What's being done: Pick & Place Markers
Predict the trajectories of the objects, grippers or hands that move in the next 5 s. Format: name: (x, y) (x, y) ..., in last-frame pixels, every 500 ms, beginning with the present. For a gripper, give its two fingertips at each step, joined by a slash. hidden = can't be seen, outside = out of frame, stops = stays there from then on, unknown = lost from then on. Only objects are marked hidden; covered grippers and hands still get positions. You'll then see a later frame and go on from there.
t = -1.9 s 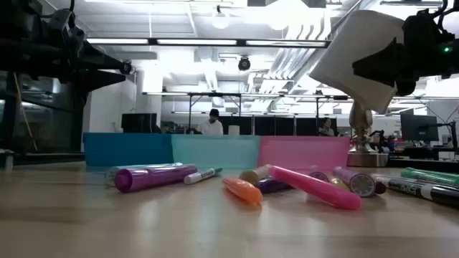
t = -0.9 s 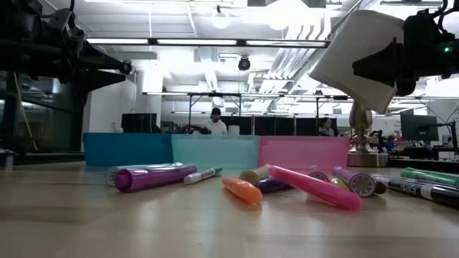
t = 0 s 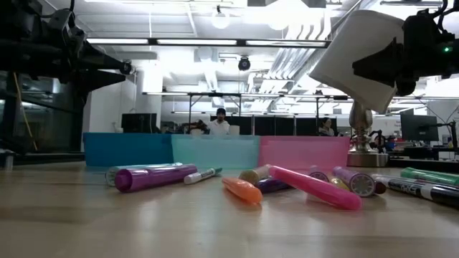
robot's right gripper: (352, 66)/(354, 72) (352, 66)/(354, 72) (352, 66)/(354, 72) (352, 66)/(354, 72) (352, 66)/(354, 72) (352, 65)/(354, 72) (354, 58)/(353, 70) (374, 76)/(380, 86) (398, 110)/(412, 118) (409, 127)/(429, 133) (424, 141)/outside

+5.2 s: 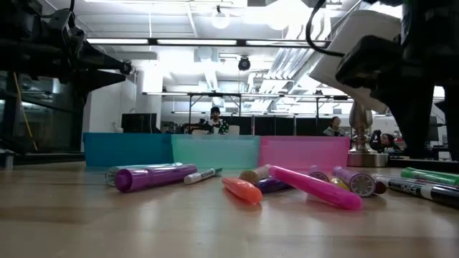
green glitter tube: (435, 178) (435, 178) (435, 178) (435, 178) (437, 178) (440, 178) (447, 173) (413, 156) (349, 130) (298, 116) (280, 128)
robot's right gripper: (417, 159)/(458, 165) (408, 171)/(448, 176) (420, 173)/outside (437, 199)/outside outside outside outside (414, 154)/(424, 155) (332, 136)/(339, 138) (277, 106)/(282, 108) (274, 130)/(279, 130)

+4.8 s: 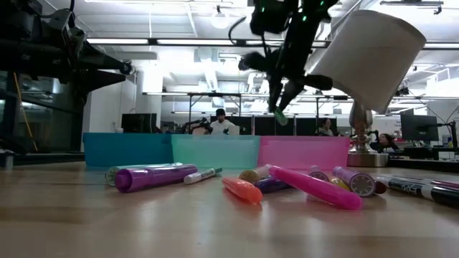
green glitter tube: (280, 116) (281, 145) (278, 165) stops
purple glitter tube: (317, 178) (317, 178) (317, 178) (317, 178) (317, 178) (317, 178) (317, 178) (317, 178) (316, 179) (311, 179) (305, 178)
robot's right gripper: (271, 115)/(275, 116) (272, 140)/(278, 141) (268, 139)/(281, 140) (265, 113)/(283, 117) (304, 104)/(327, 107) (341, 114)/(370, 121) (324, 137)/(361, 148) (311, 157)/(354, 166) (318, 166)/(357, 172) (323, 174)/(362, 179) (337, 179)/(377, 182)

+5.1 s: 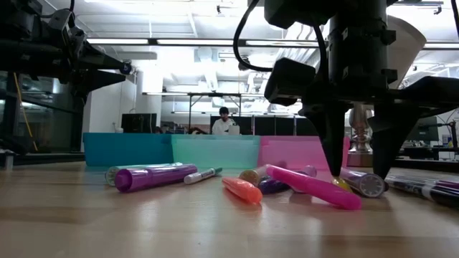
lilac glitter tube: (360, 181) (364, 182) (375, 182) (373, 181) (376, 181) (386, 182) (392, 182) (393, 182) (393, 183) (395, 183) (400, 183)
yellow highlighter: (341, 186) (345, 186) (353, 186) (354, 186) (353, 187) (352, 187) (350, 187) (348, 186) stops
black Expo marker: (420, 189) (425, 189) (428, 189) (430, 189) (436, 189) (443, 188) (446, 188) (450, 187) (453, 186) hidden hidden
thin dark red marker: (374, 183) (374, 183) hidden (391, 183) (400, 183) (408, 183) (412, 184) (416, 184) (420, 184) (423, 184) (424, 184)
robot's right gripper: (336, 178)/(376, 182) (346, 181)/(384, 183) (347, 174)/(384, 176) (327, 167)/(362, 173) (332, 177)/(367, 180) (338, 178)/(373, 180) (355, 187)/(392, 187) (361, 189)/(400, 190) (362, 190)/(403, 191) (371, 191)/(397, 192) (375, 191)/(388, 191)

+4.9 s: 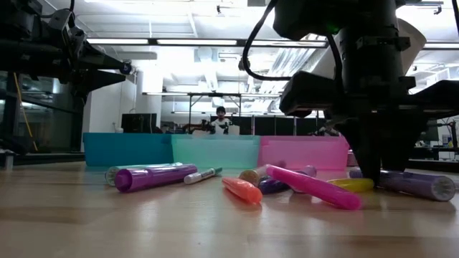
lilac glitter tube: (402, 183) (379, 170) (317, 129) (305, 134) (292, 139) (289, 159) (289, 165) stops
purple glitter tube: (303, 178) (303, 178) (303, 178) (303, 178) (303, 178) (303, 178) (303, 178) (303, 178) (305, 178) (313, 178) (328, 179)
pink highlighter: (313, 188) (313, 188) (313, 188) (313, 188) (313, 188) (313, 188) (313, 188) (313, 188) (315, 190) (325, 195) (327, 197)
yellow highlighter: (347, 185) (346, 186) (349, 189) (349, 189) (349, 189) (349, 189) (349, 189) (349, 189) (349, 189) (349, 189) (363, 190)
robot's right gripper: (377, 191)/(390, 191) (346, 169)/(356, 170) (293, 126)/(300, 129) (273, 117)/(278, 119) (280, 132)/(285, 133) (275, 139)/(286, 142) (266, 99)/(283, 107) (303, 103)/(326, 111) (292, 141)/(326, 152) (291, 178)/(329, 185) (323, 185)/(364, 188)

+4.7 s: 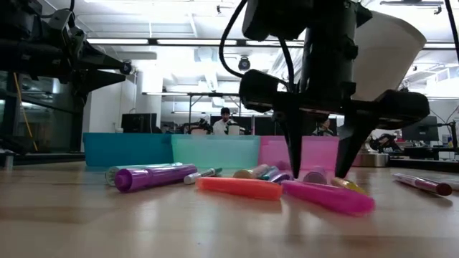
purple glitter tube: (316, 178) (337, 180) (358, 182) (349, 162) (333, 136) (319, 135) (306, 141) (293, 146) (295, 153) (298, 160) (300, 165)
yellow highlighter: (349, 189) (372, 190) (394, 192) (405, 191) (413, 191) stops
robot's right gripper: (304, 181)/(343, 186) (325, 186)/(364, 189) (334, 187)/(356, 189) (330, 187)/(343, 188) (311, 147)/(320, 149) (295, 102)/(301, 104) (290, 124)/(295, 125) (282, 145)/(288, 146) (273, 142)/(284, 144) (260, 106)/(274, 113) (274, 88)/(286, 98)

